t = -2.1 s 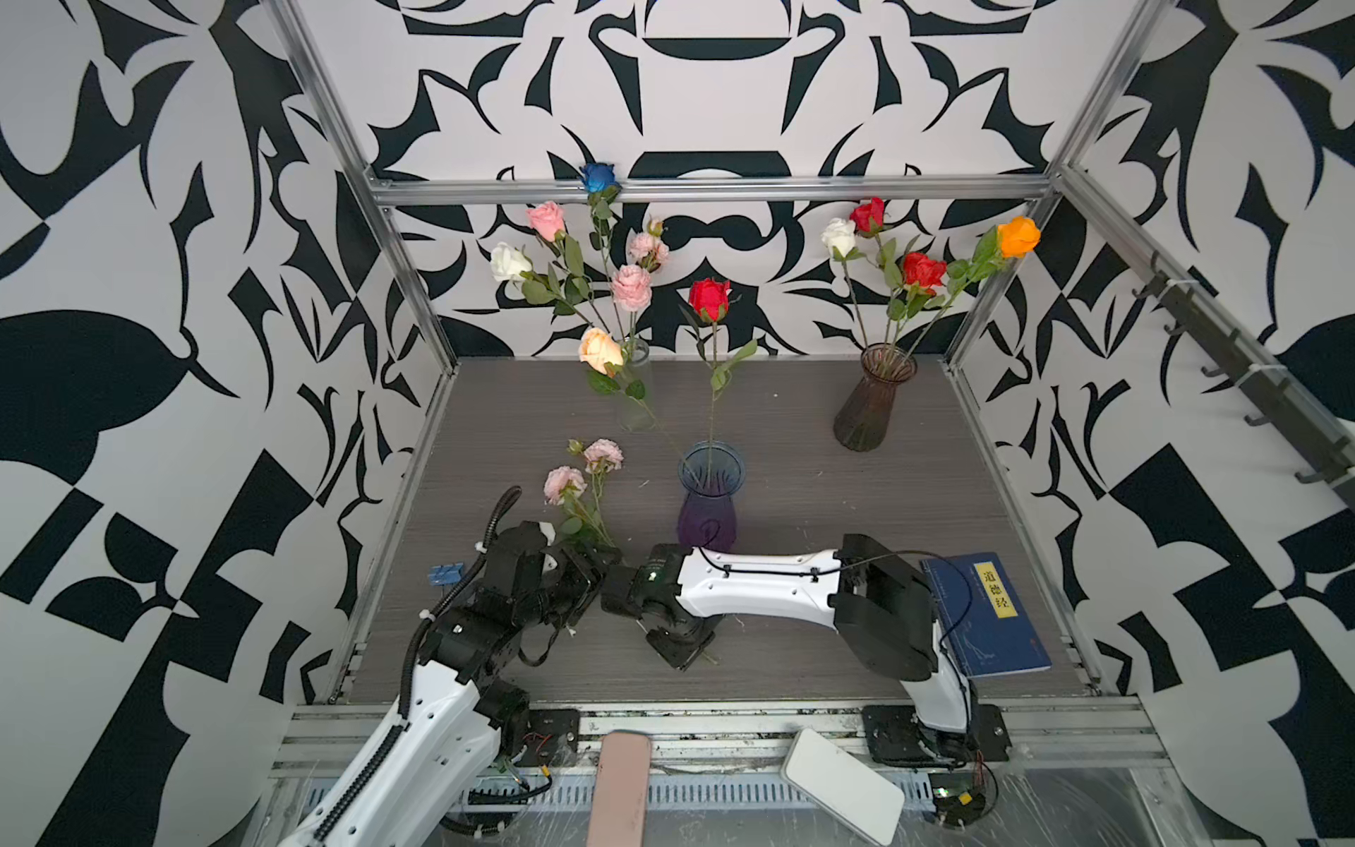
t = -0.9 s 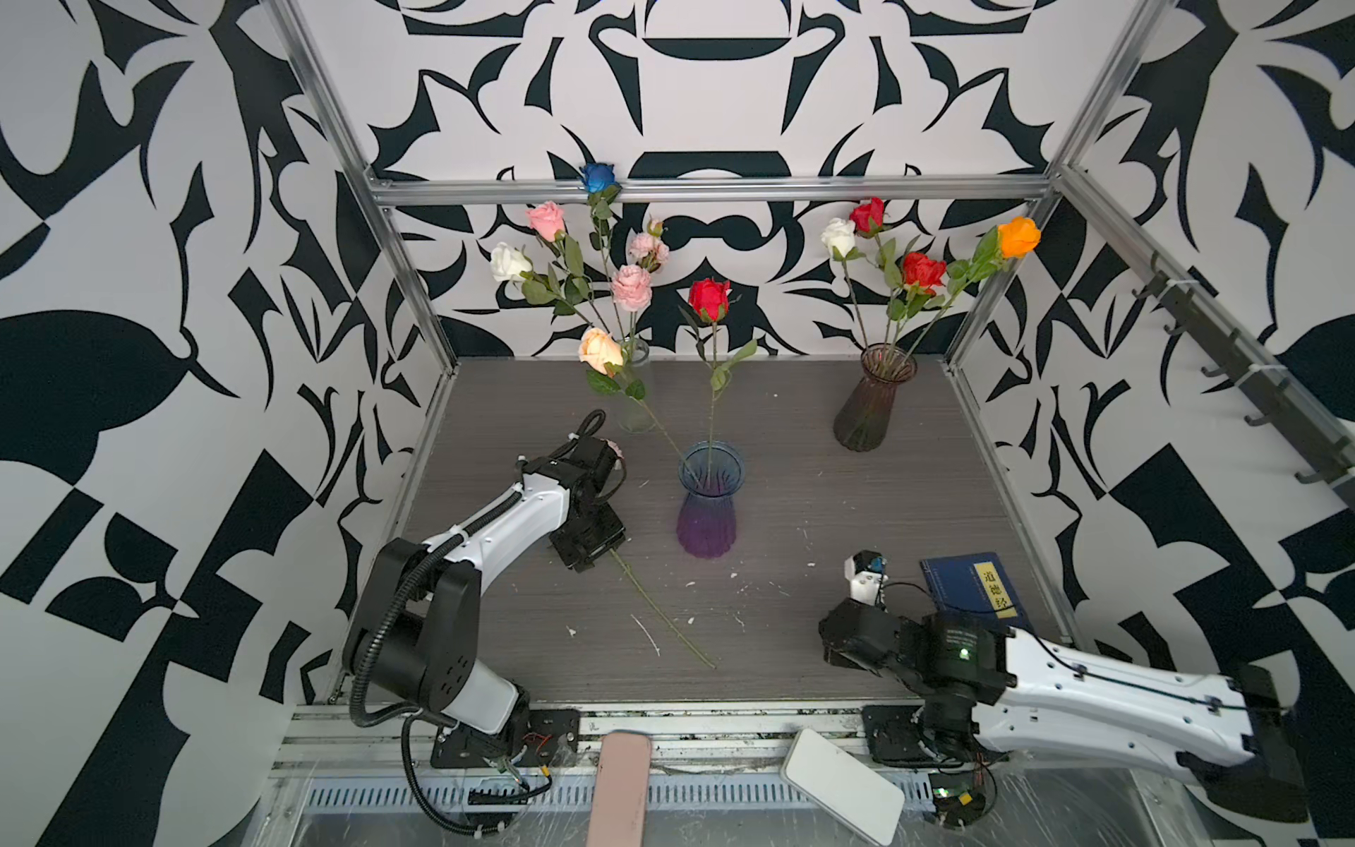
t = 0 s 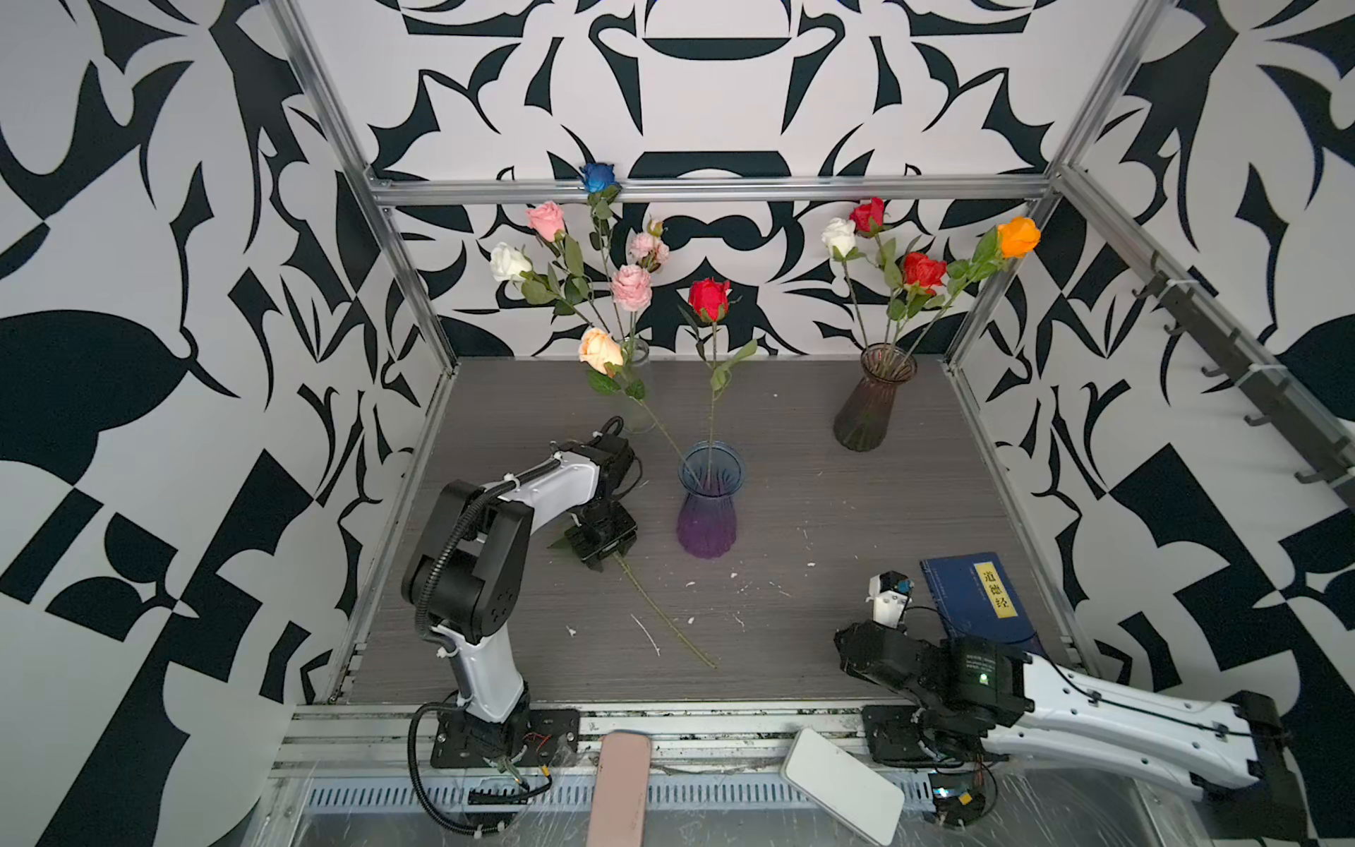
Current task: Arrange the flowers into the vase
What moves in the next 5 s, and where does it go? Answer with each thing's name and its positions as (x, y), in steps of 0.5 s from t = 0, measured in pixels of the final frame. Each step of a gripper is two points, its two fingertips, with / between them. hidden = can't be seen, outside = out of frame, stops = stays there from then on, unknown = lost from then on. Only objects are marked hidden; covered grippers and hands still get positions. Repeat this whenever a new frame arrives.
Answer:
pink peony stem: (603, 534) (599, 538) (591, 502) (538, 405) (526, 301) (604, 287) (701, 304) (705, 269) (741, 318) (766, 370) (765, 394)
robot's left gripper: (601, 569)/(623, 555) (611, 563)/(613, 562) (593, 522)/(595, 521) (598, 454)/(599, 453) (583, 378)/(585, 379) (657, 367)/(659, 368) (694, 378)/(695, 380) (693, 339)/(695, 341) (712, 378)/(714, 379) (717, 408)/(733, 425) (696, 393)/(731, 426)

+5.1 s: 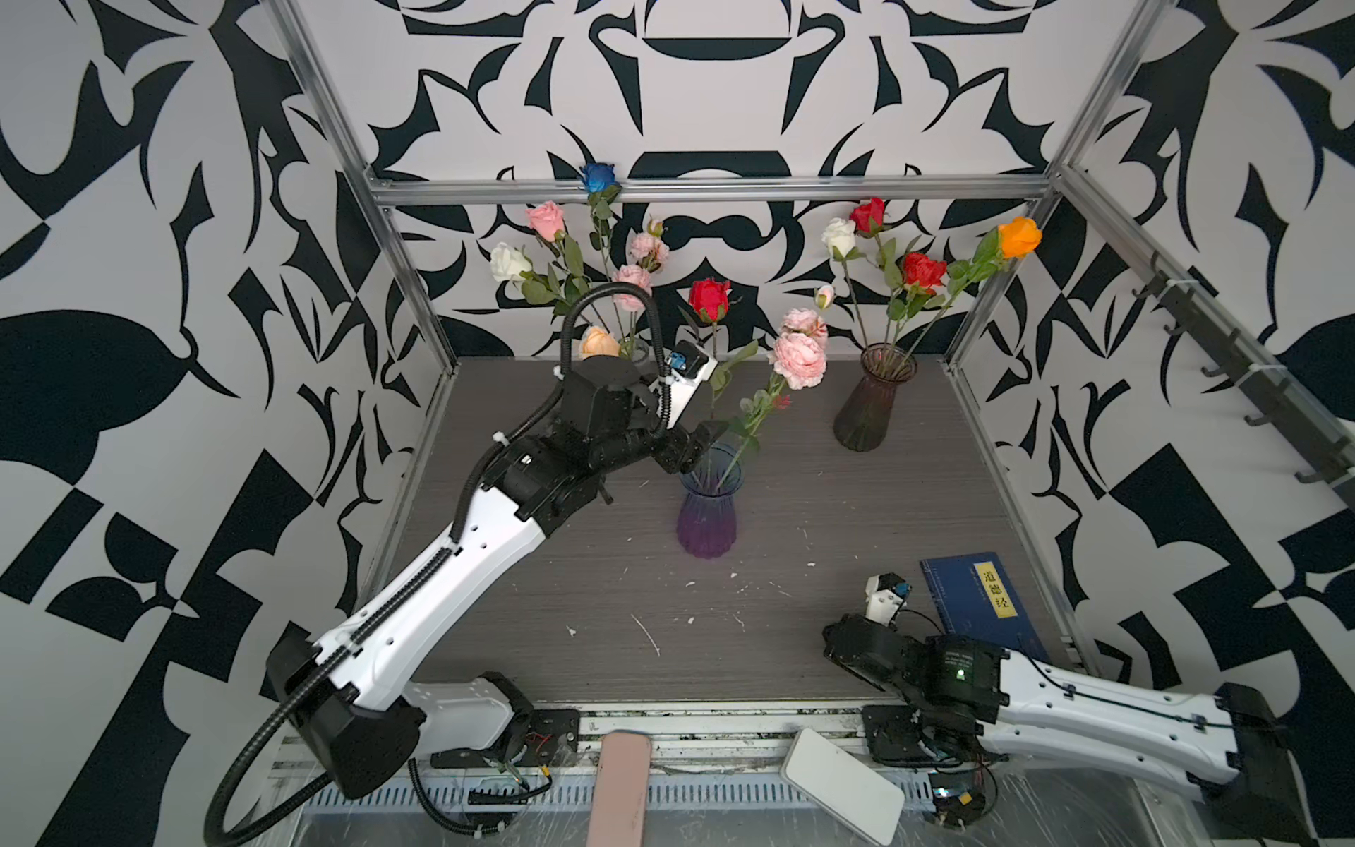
pink peony stem: (764, 398) (761, 384) (766, 388) (766, 388) (766, 382) (775, 368) (798, 357) (814, 350) (806, 346) stops
blue and purple glass vase: (707, 500) (707, 500) (707, 500) (707, 500) (711, 495) (724, 483) (741, 470) (751, 460) (740, 452) (733, 451) (728, 449)
red rose: (714, 368) (714, 368) (714, 368) (714, 368) (711, 364) (725, 353) (756, 342) (766, 335) (758, 329) stops
cream rose: (631, 394) (631, 394) (631, 394) (631, 394) (632, 393) (651, 376) (682, 351) (692, 344) (682, 335) (678, 330) (673, 329)
robot's left gripper: (693, 393)/(728, 426) (668, 496)/(699, 528) (673, 517)/(706, 541) (677, 483)/(713, 509) (686, 479)/(723, 503) (709, 461)/(738, 482) (735, 442)/(761, 464) (738, 435)/(764, 457) (728, 426)/(751, 449) (720, 426)/(739, 451) (717, 426)/(737, 450)
robot's right gripper: (826, 633)/(830, 636) (822, 634)/(827, 637) (831, 614)/(845, 620) (804, 599)/(831, 596) (803, 581)/(829, 577) (807, 576)/(834, 571) (818, 577)/(846, 572) stops

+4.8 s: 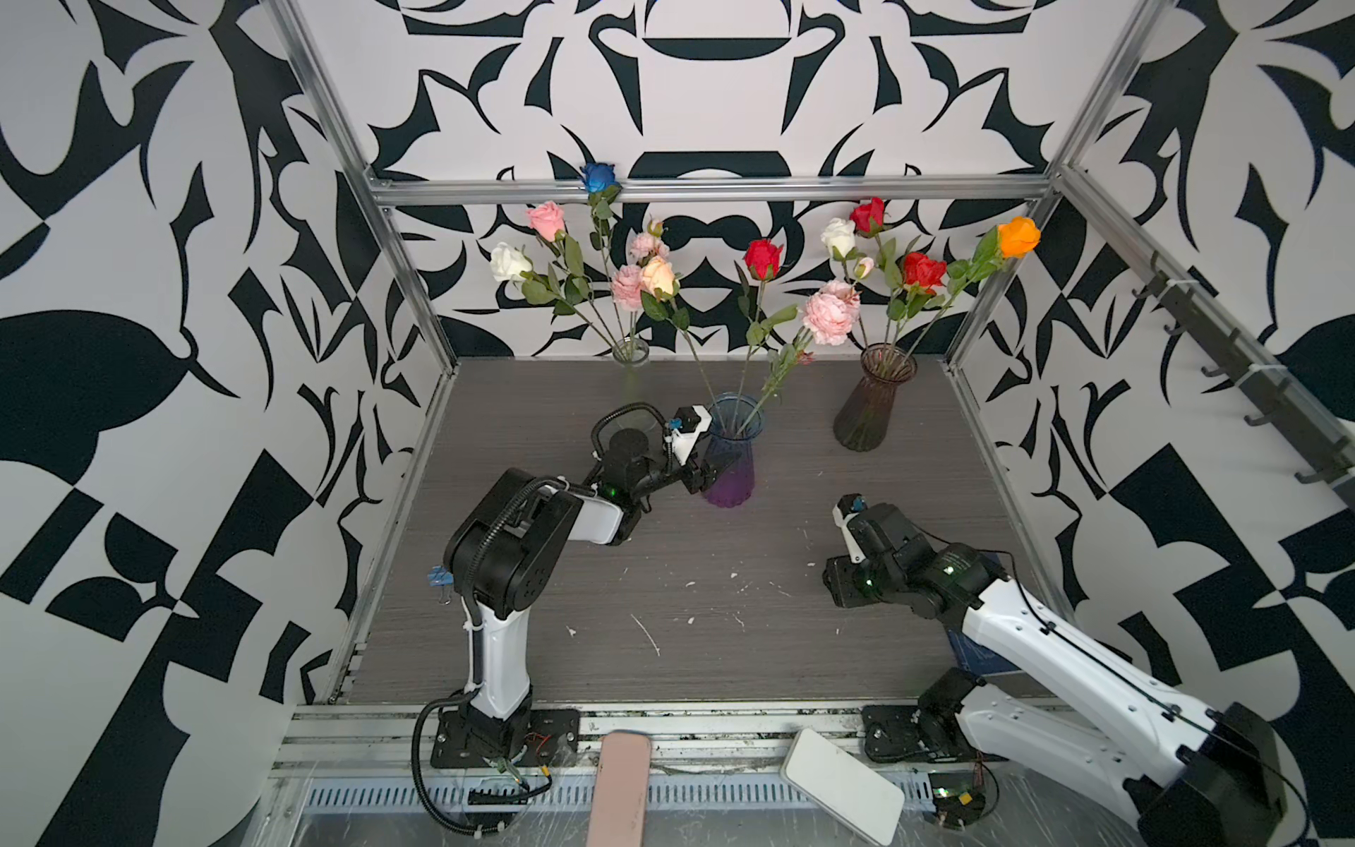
robot's left gripper: (718, 426)/(737, 451) (712, 423)/(732, 446) (709, 421)/(729, 444) (713, 427)/(731, 452) (704, 438)/(731, 474) (691, 456)/(721, 492) (630, 467)/(675, 491) (535, 468)/(592, 464) (508, 467)/(564, 463) (497, 482)/(551, 476) (509, 480)/(561, 477)
robot's right gripper: (825, 578)/(852, 573) (824, 576)/(851, 571) (825, 576)/(851, 571) (825, 576)/(851, 572) (824, 577)/(851, 572) (817, 573)/(843, 569) (830, 535)/(858, 534) (862, 495)/(898, 493) (880, 488)/(914, 491) (866, 492)/(919, 497) (864, 481)/(918, 486)

